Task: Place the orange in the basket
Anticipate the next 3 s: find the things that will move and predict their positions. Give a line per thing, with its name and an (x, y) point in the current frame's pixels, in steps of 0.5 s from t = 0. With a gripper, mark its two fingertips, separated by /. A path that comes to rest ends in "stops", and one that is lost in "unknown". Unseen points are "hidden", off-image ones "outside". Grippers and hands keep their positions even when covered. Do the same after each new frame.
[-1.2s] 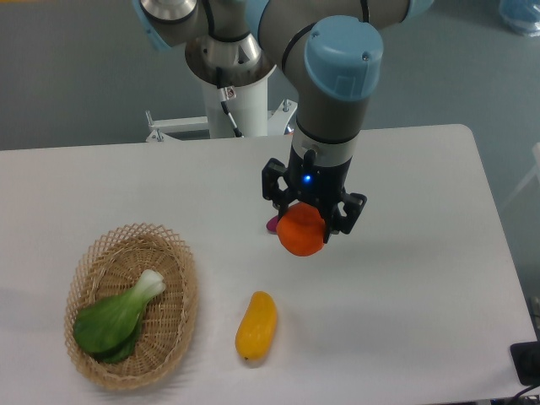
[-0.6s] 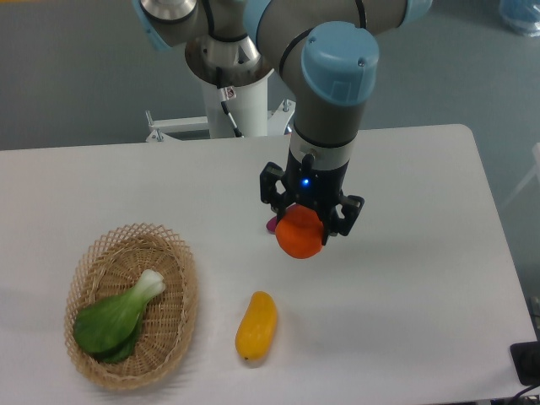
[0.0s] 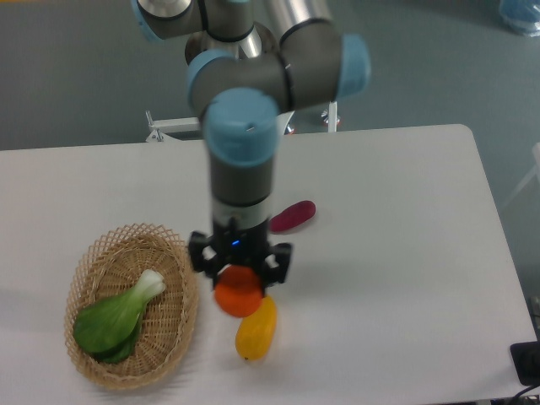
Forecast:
orange: (239, 293) (165, 318) (132, 332) (138, 334) (143, 342) (148, 348) (148, 348)
gripper: (252, 293)/(218, 289) (162, 319)/(129, 313) (149, 334)/(118, 327) (154, 335)/(124, 327) (162, 337)/(117, 326) (161, 335)/(112, 324) (161, 335)/(111, 323)

